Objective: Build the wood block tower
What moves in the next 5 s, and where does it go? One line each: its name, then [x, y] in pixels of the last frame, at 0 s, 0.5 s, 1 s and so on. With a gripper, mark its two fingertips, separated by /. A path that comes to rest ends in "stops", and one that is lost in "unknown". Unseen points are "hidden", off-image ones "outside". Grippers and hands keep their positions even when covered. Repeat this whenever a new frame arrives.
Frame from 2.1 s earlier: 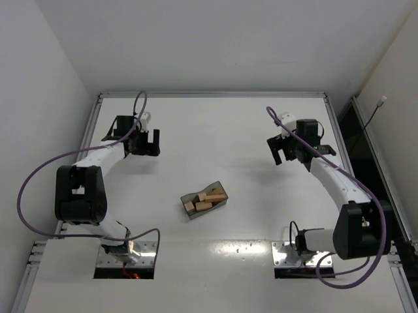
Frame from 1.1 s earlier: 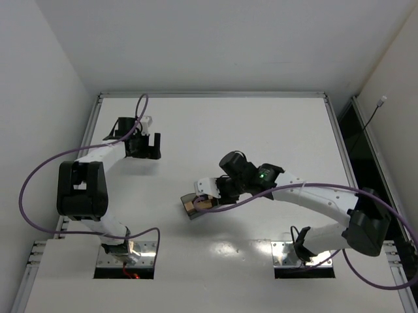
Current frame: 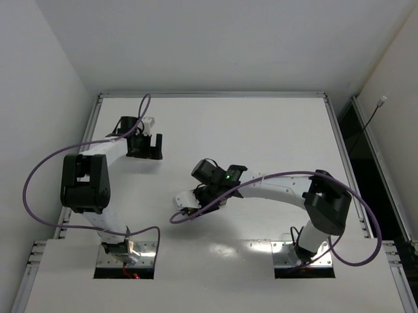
smoky transparent plastic bin: [204, 200] [204, 200] [204, 200] [204, 194] [200, 182] [189, 172] [192, 170] [195, 169] [190, 169] [184, 149] [203, 128]
long wooden block: hidden hidden hidden hidden [211, 178] [200, 175] [207, 171] [216, 168] [221, 169] stops
long wooden block: hidden [215, 198] [215, 198] [215, 192] [210, 183] [199, 178] [209, 173] [219, 174] [220, 184] stops
short rectangular wooden block: hidden hidden hidden hidden [198, 187] [188, 177] [194, 172] [201, 168] [205, 164] stops
light wooden cube: [189, 207] hidden hidden hidden [184, 182] [174, 166] [182, 163] [191, 162] [195, 162] stops
dark brown arch block: hidden hidden hidden hidden hidden [199, 186] [199, 183] [201, 182] [204, 184] [208, 186] [208, 186]
robot's right gripper: [201, 212]/[198, 205] [199, 216]/[196, 210] [199, 219]/[197, 214] [193, 212]/[193, 212] [190, 183]/[190, 183] [181, 167]/[181, 167] [189, 154]/[189, 154] [192, 157]/[192, 157] [186, 158]/[186, 158] [175, 140]/[175, 140] [198, 117]/[198, 117]

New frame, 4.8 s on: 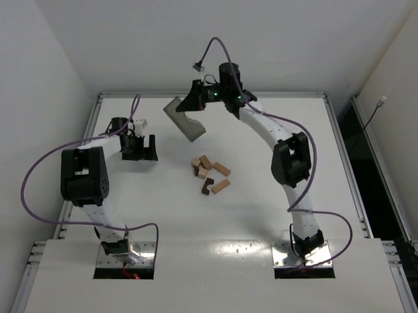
smoky transparent plastic bin: [184, 119] [224, 137] [222, 138] [217, 147] [213, 157] [213, 167] [223, 150] [257, 127] [299, 121] [308, 125] [308, 125]
long wooden block: [221, 169] [221, 169] [221, 169] [222, 169] [222, 171] [225, 182] [226, 187] stops
long wooden block: [221, 186] [221, 186] [221, 186] [221, 186] [221, 186] [221, 192] [222, 196] stops
short rectangular wooden block: [206, 162] [206, 162] [206, 163] [207, 166] [208, 171] [208, 184] [208, 188] stops
light wooden cube: [196, 162] [196, 162] [196, 163] [195, 165] [194, 169] [192, 180] [190, 185] stops
light wooden cube: [202, 173] [202, 173] [202, 173] [202, 174] [202, 177] [200, 188] [199, 192] stops
dark brown arch block: [208, 186] [208, 186] [208, 186] [208, 186] [207, 187] [205, 195] [204, 199] stops
dark brown half-round block: [196, 171] [196, 171] [196, 171] [195, 172] [194, 175] [189, 186] [187, 190] stops
robot's left gripper: [141, 159]/[158, 159] [141, 155]/[158, 155] [142, 154]/[159, 154] [142, 153]/[159, 153] [142, 153]/[159, 153] [142, 153]/[159, 153] [143, 153]/[159, 153] stops
robot's right gripper: [177, 111]/[177, 111] [212, 139]/[212, 139] [209, 141]/[209, 141] [203, 150]/[203, 150] [200, 164]/[200, 164] [201, 177]/[201, 177] [204, 165]/[204, 165] [242, 111]/[242, 111] [286, 111]/[286, 111] [297, 116]/[297, 116] [290, 115]/[301, 115]

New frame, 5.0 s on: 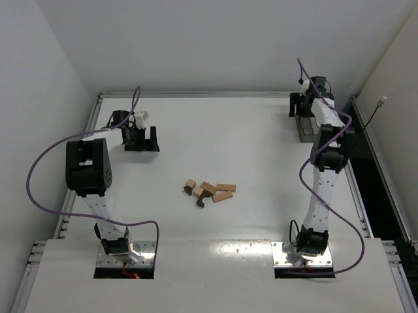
long wooden block: [226, 187] [226, 187] [226, 187] [226, 187] [226, 187] [226, 187] [226, 187] [227, 189] [233, 192] [234, 183] [232, 166]
long wooden block: [222, 196] [222, 196] [222, 196] [222, 196] [222, 196] [222, 195] [223, 194] [225, 195] [231, 199] [229, 188] [227, 170]
robot's right gripper: [290, 115]/[301, 115] [278, 106]/[290, 101] [235, 167]/[239, 148] [225, 199]/[224, 180] [224, 204]/[224, 185] [221, 205]/[223, 186] [222, 203]/[224, 185] [223, 199]/[224, 190] [229, 202]/[231, 194] [227, 189]/[232, 184] [226, 171]/[233, 166]

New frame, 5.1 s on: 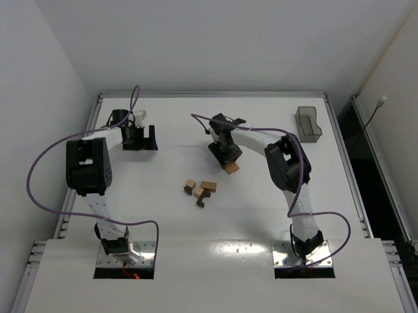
long wooden block: [231, 162] [223, 165] [219, 165] stops
long wooden block: [226, 166] [216, 166] [213, 165] stops
robot's left gripper: [141, 149]/[158, 149] [140, 149]/[157, 149] [140, 149]/[157, 149] [140, 149]/[157, 149] [140, 149]/[157, 148] [142, 151]/[159, 152] [179, 163]/[192, 175] [182, 171]/[192, 181] [185, 174]/[193, 183] [190, 180]/[196, 187] [190, 185]/[194, 189]
robot's right gripper: [224, 167]/[231, 162] [213, 166]/[221, 164] [210, 165]/[219, 165] [211, 163]/[219, 163] [204, 162]/[222, 161] [205, 147]/[220, 136] [263, 152]/[281, 141] [272, 157]/[290, 150] [271, 161]/[288, 155] stops

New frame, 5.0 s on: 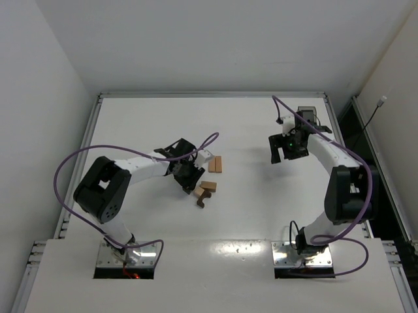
robot's left gripper: [190, 185]/[194, 189] [193, 176]/[196, 179] [202, 154]/[204, 159] [209, 149]/[209, 153] [210, 153]/[210, 157] [214, 157]/[215, 161] [216, 156]/[216, 159] [216, 158]/[215, 162] [215, 155]/[215, 166] [215, 141]/[216, 156] [169, 138]/[176, 142]
robot's right gripper: [272, 162]/[288, 158] [270, 162]/[285, 159] [269, 163]/[283, 160] [269, 163]/[283, 160] [269, 163]/[284, 160] [269, 163]/[284, 159] [269, 163]/[284, 160] [270, 164]/[284, 161] [270, 164]/[284, 161] [269, 165]/[283, 162] [240, 174]/[248, 163]

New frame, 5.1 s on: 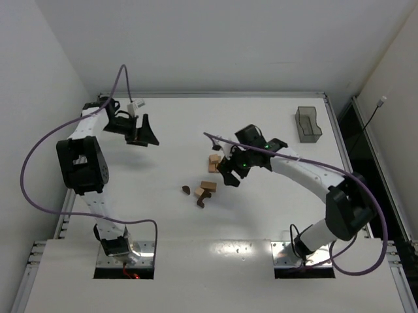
light wooden cube: [199, 192] [199, 192] hidden hidden hidden hidden hidden [220, 168] [218, 168] stops
robot's left gripper: [151, 144]/[160, 142] [106, 118]/[130, 119] [108, 131]/[130, 129] [110, 132]/[132, 131] [111, 131]/[133, 130] [111, 132]/[133, 131] [116, 131]/[137, 131] [118, 131]/[140, 131] [117, 132]/[139, 131] stops
robot's right gripper: [225, 183]/[231, 170] [193, 193]/[197, 181] [193, 199]/[196, 190] [198, 200]/[201, 192] [198, 199]/[201, 191] [198, 195]/[200, 192] [208, 180]/[210, 176] [217, 170]/[222, 169] [217, 171]/[222, 170] [213, 171]/[217, 170] [213, 170]/[218, 169]

